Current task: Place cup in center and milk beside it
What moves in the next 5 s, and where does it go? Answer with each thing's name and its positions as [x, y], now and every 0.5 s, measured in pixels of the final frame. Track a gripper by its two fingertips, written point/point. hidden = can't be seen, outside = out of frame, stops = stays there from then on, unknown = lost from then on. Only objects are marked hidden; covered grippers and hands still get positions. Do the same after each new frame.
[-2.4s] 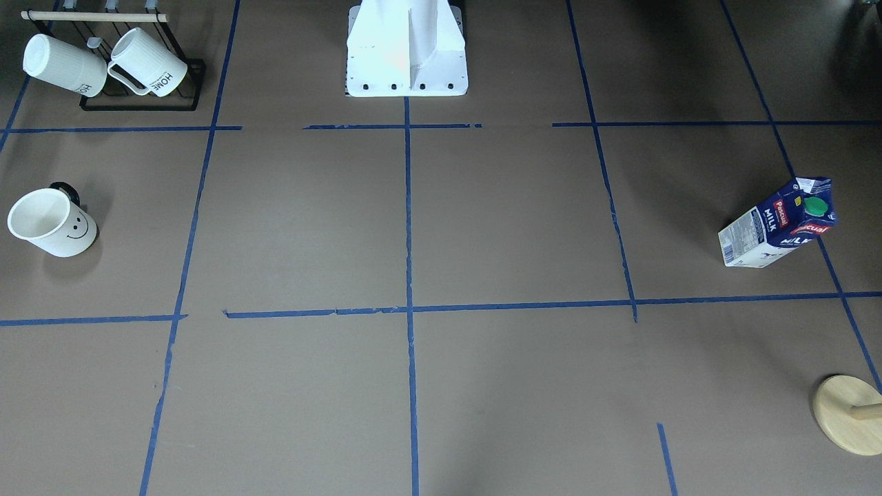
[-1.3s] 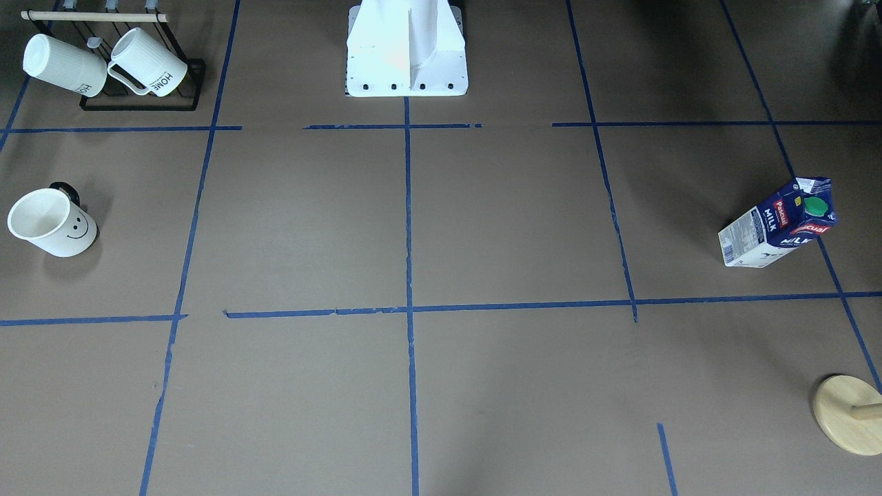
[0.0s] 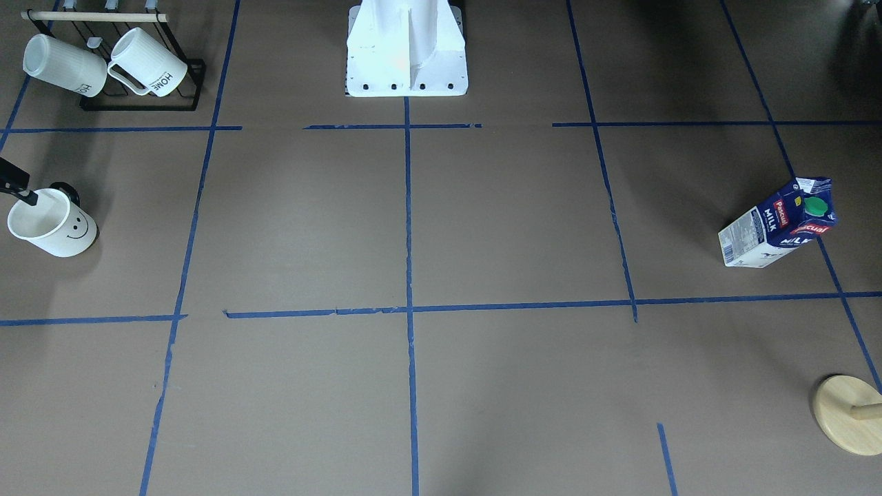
white mug with black handle: [52, 220] [67, 219] [126, 218] [281, 218] [383, 222] [385, 232] [388, 243] stops
robot's left gripper: outside outside outside outside outside outside outside outside outside outside/[874, 164] [859, 189]/[809, 185]
robot's right gripper: [37, 204]/outside [41, 224]/[21, 227] [94, 220]/[90, 221] [290, 202]/[287, 203] [366, 228]/[363, 229] [359, 243]/[356, 243] [363, 249]/[360, 249] [369, 247]/[365, 248] [389, 241]/[355, 244] [301, 234]/[247, 239] [249, 220]/[196, 227]

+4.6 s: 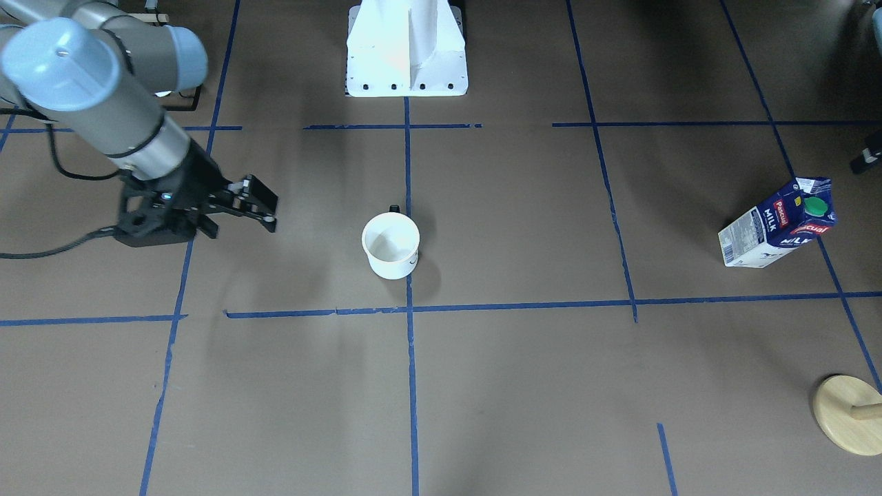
blue and white milk carton: [777, 223] [776, 223] [775, 223] [756, 229] [685, 233] [554, 223] [463, 221] [451, 226] [442, 229] stops
robot's left gripper: outside/[858, 170] [852, 192]/[802, 189] [828, 197]/[780, 195] [800, 206]/[774, 204] [700, 197]/[678, 198] [528, 176]/[506, 177] [476, 195]/[454, 197] [457, 208]/[435, 210] [454, 207]/[432, 209] [470, 200]/[421, 203] [551, 157]/[494, 157]
robot's right gripper: [272, 227]/[218, 234] [251, 219]/[198, 226] [262, 215]/[209, 222] [270, 215]/[218, 221] [268, 210]/[215, 217] [263, 210]/[211, 217] [262, 213]/[210, 219] [266, 213]/[213, 218] [269, 212]/[217, 217] [273, 209]/[221, 215] [252, 200]/[200, 206]

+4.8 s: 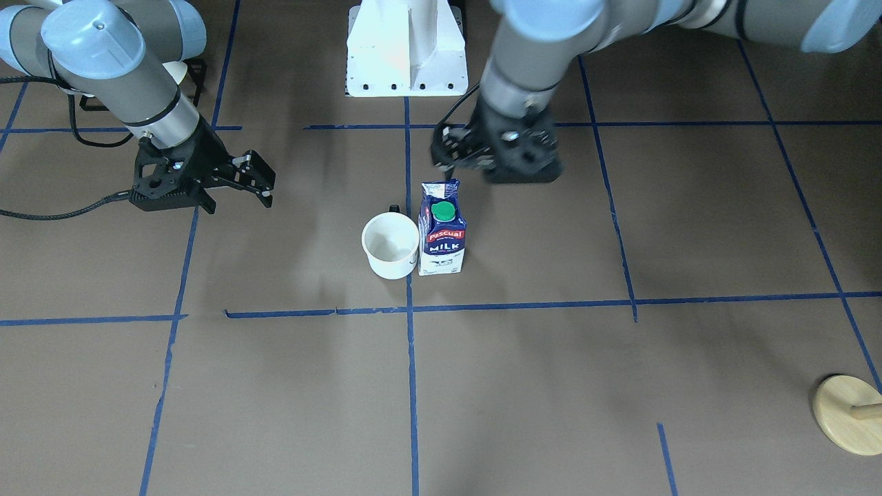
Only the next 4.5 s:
robot's left gripper: [502, 181]/[447, 183] [609, 146]/[552, 143] [765, 157]/[706, 148] outside/[864, 154] outside outside outside outside stops
robot's right gripper: [269, 205]/[217, 211] [208, 200]/[155, 206] [60, 199]/outside outside outside outside outside outside outside outside

